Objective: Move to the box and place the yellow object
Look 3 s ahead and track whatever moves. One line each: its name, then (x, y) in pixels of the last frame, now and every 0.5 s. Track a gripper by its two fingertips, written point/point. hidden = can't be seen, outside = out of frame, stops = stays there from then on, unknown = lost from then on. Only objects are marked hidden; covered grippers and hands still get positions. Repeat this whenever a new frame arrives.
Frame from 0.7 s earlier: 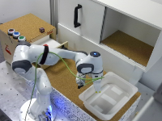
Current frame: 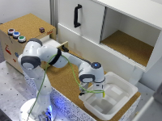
gripper: (102, 94)/(103, 90) (105, 94)/(105, 89) (104, 95)/(106, 86) (104, 94)/(106, 86) (100, 84)/(101, 76) (85, 70)/(84, 62) (81, 64)/(76, 57)

